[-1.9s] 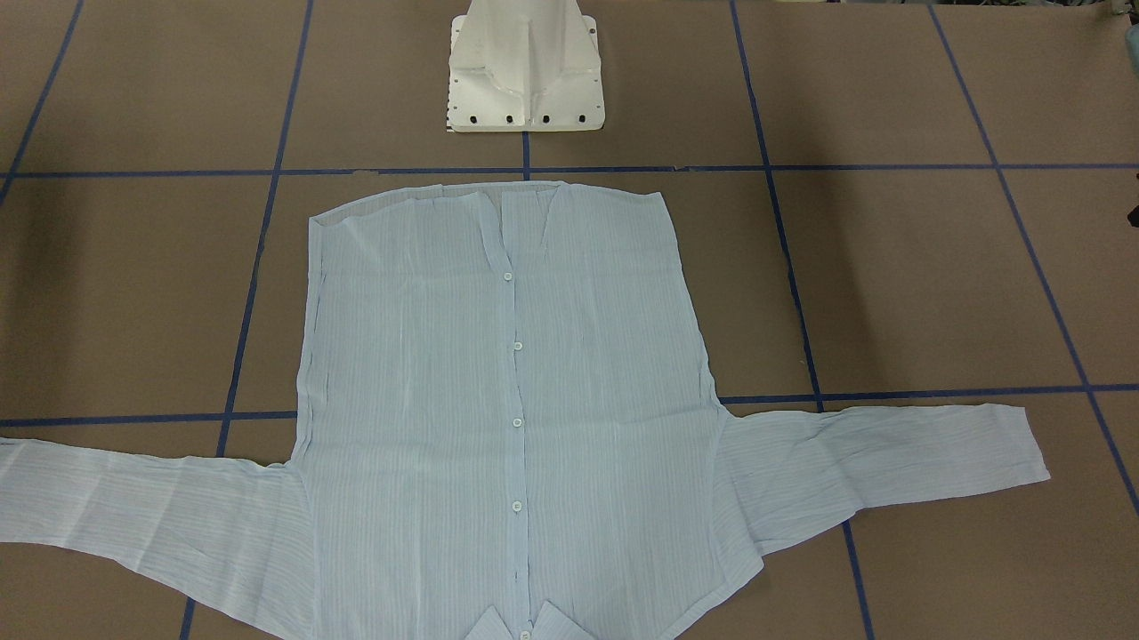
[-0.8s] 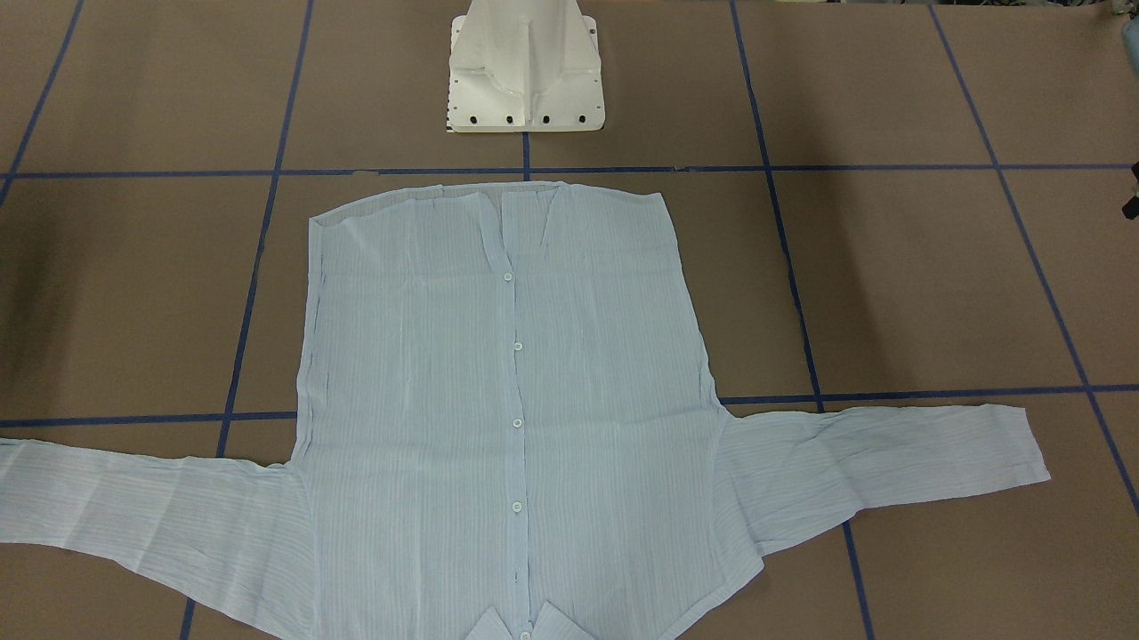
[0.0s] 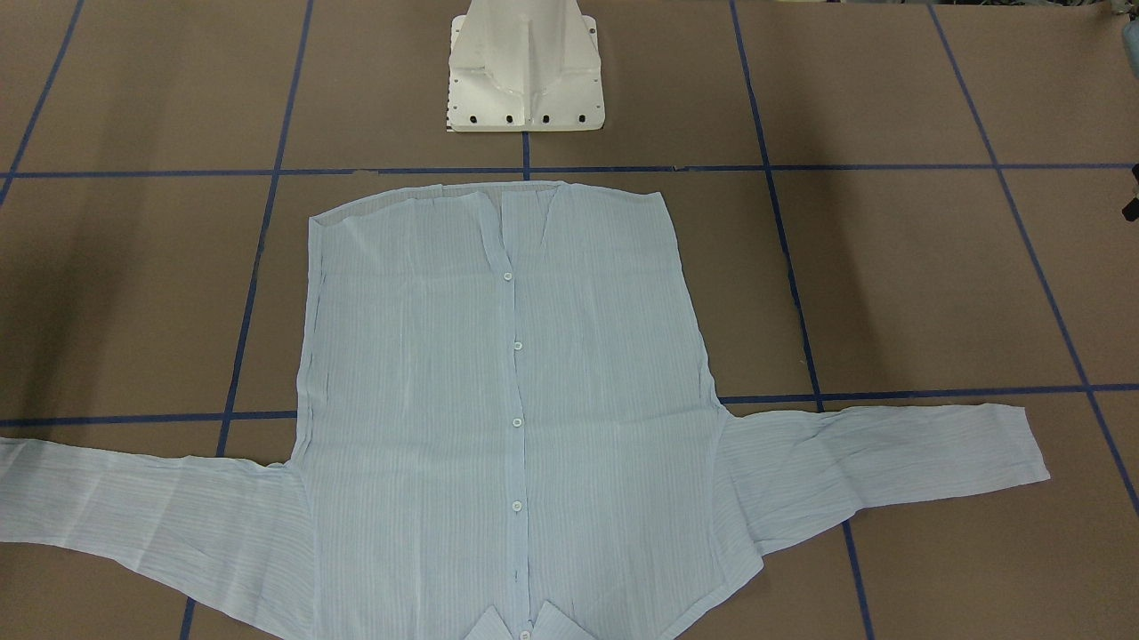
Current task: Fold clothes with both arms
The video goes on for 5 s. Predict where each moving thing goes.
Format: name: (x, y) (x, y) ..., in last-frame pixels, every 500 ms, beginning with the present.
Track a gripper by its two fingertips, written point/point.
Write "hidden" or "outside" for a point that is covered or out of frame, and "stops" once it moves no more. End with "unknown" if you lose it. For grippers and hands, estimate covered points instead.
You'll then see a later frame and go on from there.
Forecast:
light blue button-up shirt: (505, 441) (505, 441) (505, 441) (505, 441) (505, 441) (505, 441) (505, 441) (505, 441) (506, 441) (520, 438) (533, 435)
robot's right gripper: outside outside outside outside outside outside outside outside outside (164, 467)/(164, 467) (414, 481)/(414, 481)

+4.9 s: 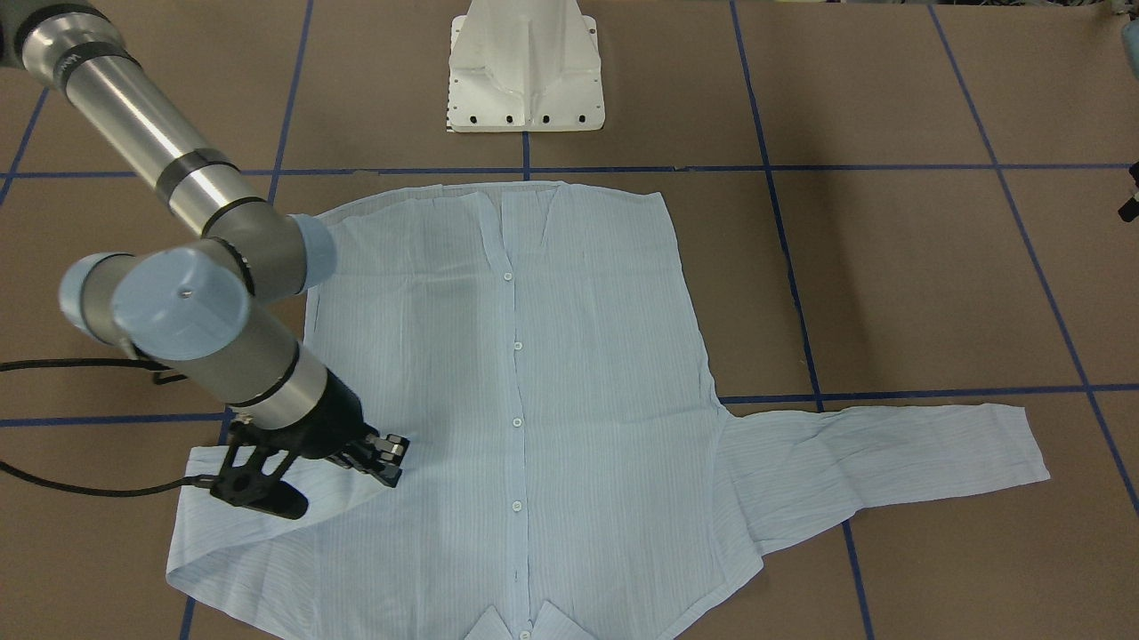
robot's left gripper: outside/(1124, 221) outside/(1118, 215) outside/(1117, 211) outside/(1102, 243) (1127, 367)/(1055, 350) (1107, 423)/(1045, 415) (1067, 412)/(1025, 413) (1041, 392)/(1007, 395) (1022, 390)/(988, 393) (1012, 393)/(979, 394) (1039, 402)/(1005, 403)
robot's right gripper: (393, 479)/(393, 479) (566, 478)/(566, 478) (623, 462)/(623, 462) (660, 443)/(647, 441) (715, 415)/(646, 402) (580, 382)/(508, 367) (423, 364)/(357, 353) (367, 354)/(302, 344) (356, 360)/(290, 349) stops

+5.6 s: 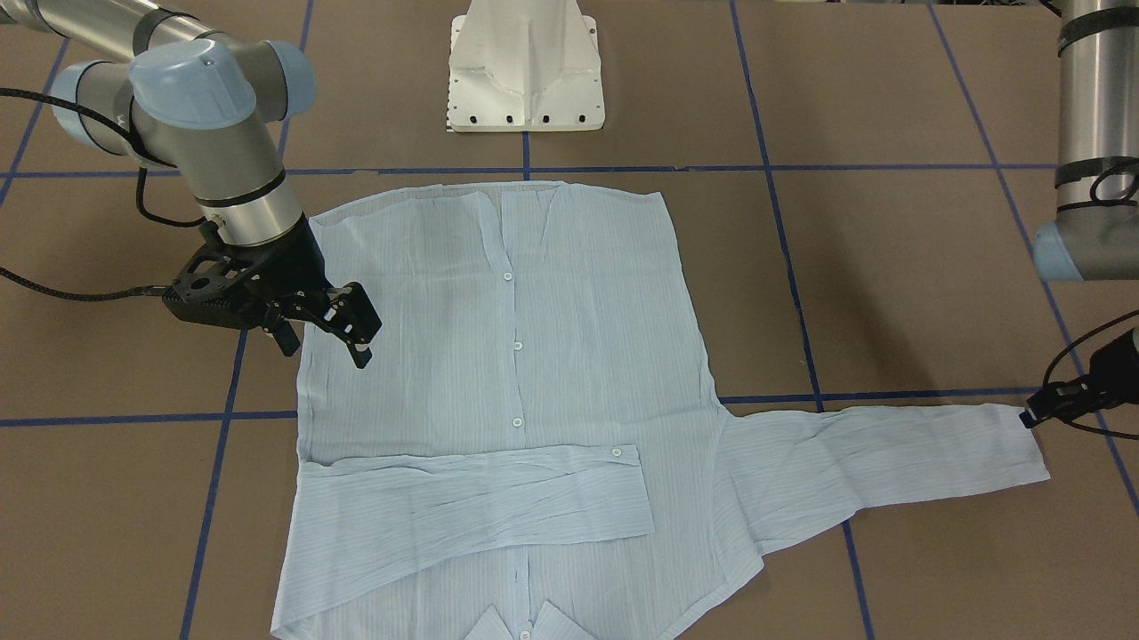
light blue button-up shirt: (552, 428) (552, 428) (552, 428) (552, 428) (552, 428) (552, 428) (551, 428) (544, 428) (528, 426) (512, 424) (500, 421)
robot's left gripper: (1058, 418)/(1023, 422) (1051, 419)/(1017, 424) (1045, 415)/(1013, 420) (1041, 414)/(1013, 419) (1036, 411)/(1008, 416) (1025, 410)/(1001, 413) (1005, 410)/(1005, 410) (971, 411)/(970, 411) (836, 427)/(836, 427) (586, 416)/(586, 416) (424, 384)/(423, 384)
robot's right gripper: (363, 364)/(297, 353) (364, 363)/(298, 353) (364, 363)/(299, 353) (364, 363)/(298, 352) (364, 363)/(298, 352) (364, 362)/(298, 352) (363, 361)/(297, 351) (356, 352)/(290, 342) (310, 354)/(243, 344) (233, 357)/(165, 348) (207, 352)/(139, 342)

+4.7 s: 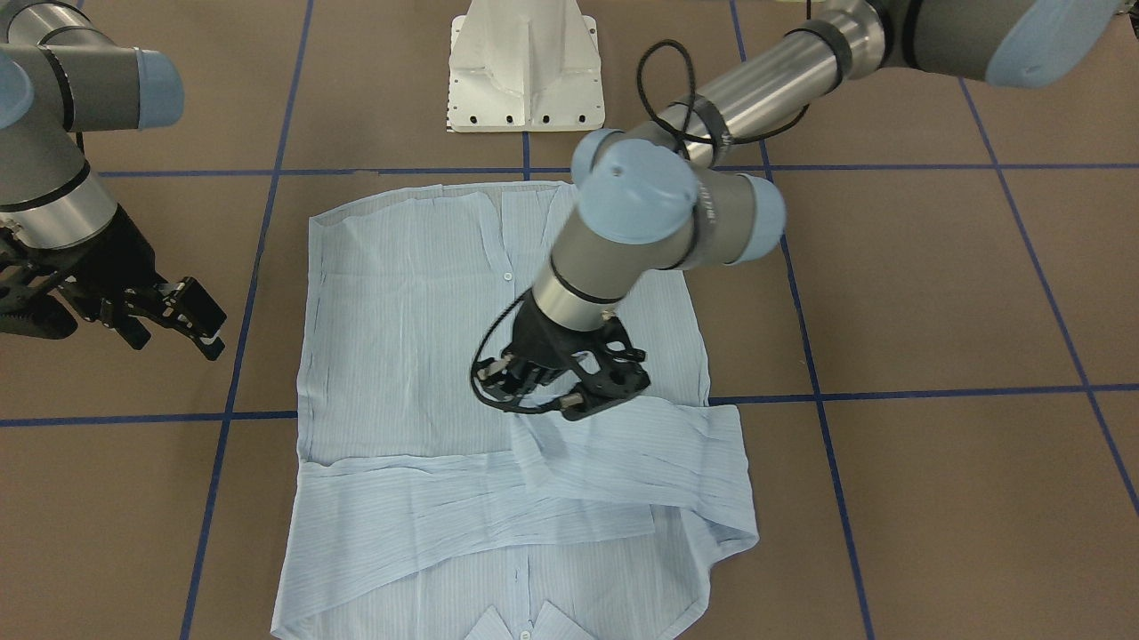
robot's left gripper: (510, 406)/(510, 406) (395, 378)/(395, 378) (374, 377)/(373, 377) (383, 331)/(321, 341) (525, 247)/(458, 241) (586, 232)/(523, 221) (588, 232)/(525, 220) (591, 234)/(528, 223) (596, 237)/(533, 226) (600, 239)/(538, 229) (605, 240)/(544, 231)
robot's right gripper: (218, 355)/(150, 345) (206, 352)/(137, 342) (204, 355)/(137, 344) (230, 343)/(166, 331) (343, 278)/(291, 261) (340, 230)/(300, 209) (336, 233)/(299, 214) (338, 237)/(305, 219) (330, 237)/(312, 227) stops

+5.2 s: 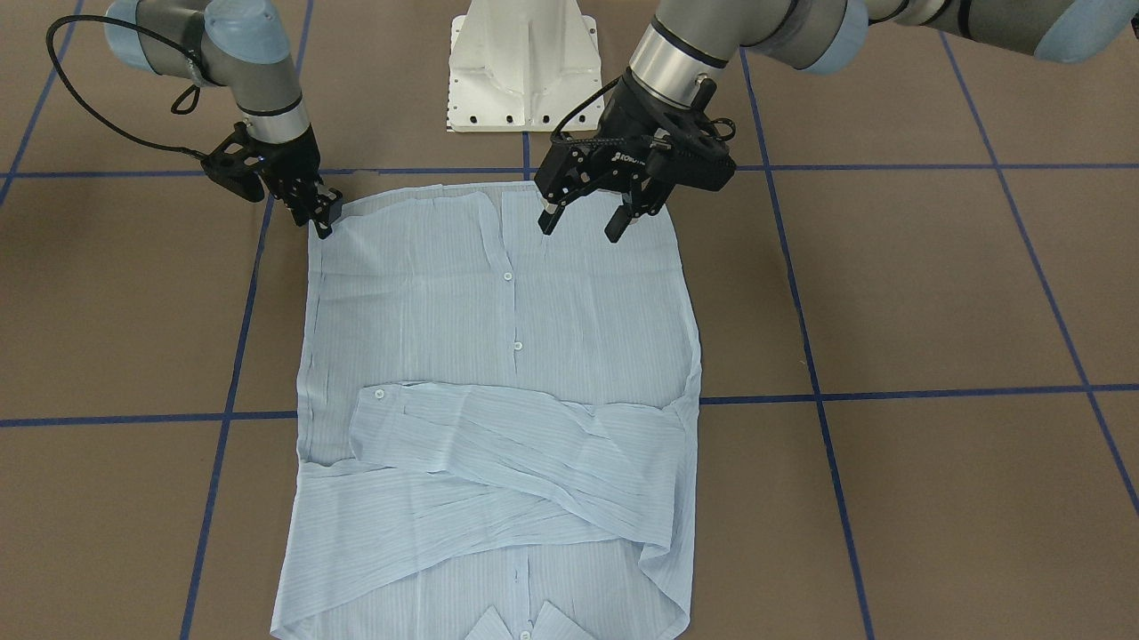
robot's left gripper: (607, 240)/(546, 231) (608, 240)/(547, 232) (609, 241)/(548, 232) (608, 240)/(547, 232) (651, 249)/(596, 248) (693, 223)/(645, 228) (694, 201)/(650, 211) stops
robot's right gripper: (327, 237)/(305, 225) (328, 236)/(306, 224) (328, 236)/(305, 223) (317, 231)/(317, 231) (316, 219)/(316, 219) (310, 208)/(310, 208) (310, 210)/(310, 210) (317, 221)/(302, 213) (337, 227)/(294, 207) stops

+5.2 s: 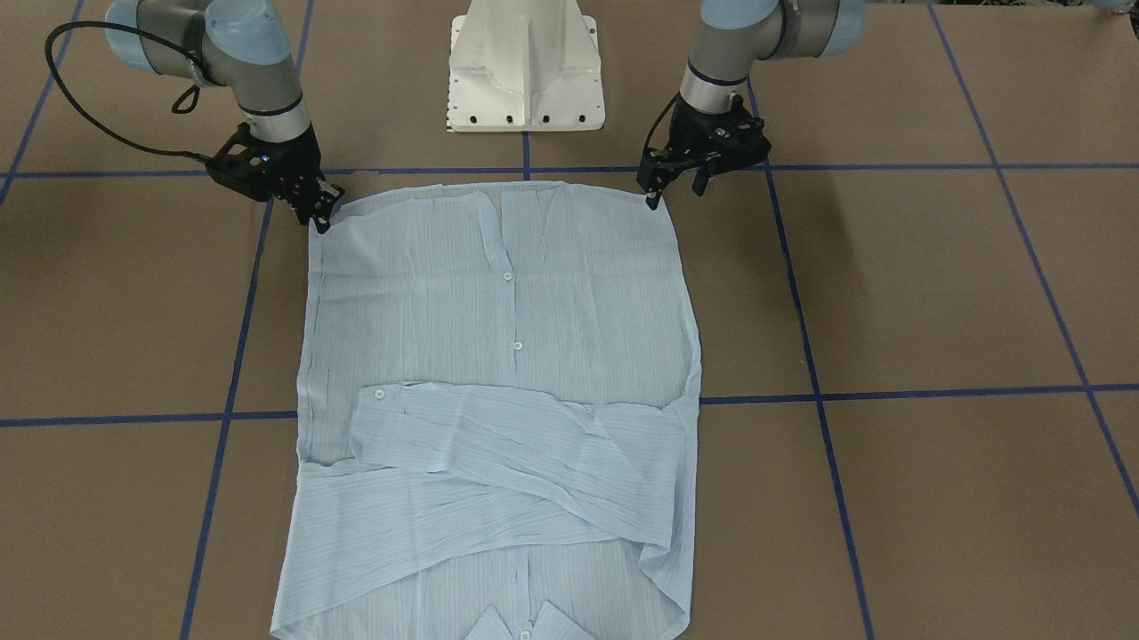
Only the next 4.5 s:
light blue button-up shirt: (493, 420) (492, 419) (492, 418) (491, 418) (491, 418) (491, 418) (489, 406) (485, 382) (483, 379) (484, 420)
robot's left gripper: (694, 196)/(651, 208) (694, 195)/(652, 207) (688, 186)/(647, 199) (677, 186)/(641, 197) (661, 195)/(633, 204) (660, 204)/(646, 208) (655, 200)/(655, 200) (638, 135)/(638, 135) (648, 137)/(648, 137) (683, 236)/(683, 236)
robot's right gripper: (328, 232)/(305, 222) (317, 224)/(317, 224) (312, 212)/(312, 212) (311, 211)/(311, 211) (310, 211)/(310, 211) (310, 212)/(310, 212) (313, 210)/(312, 209) (303, 158)/(303, 158) (301, 148)/(301, 148) (303, 241)/(302, 241)

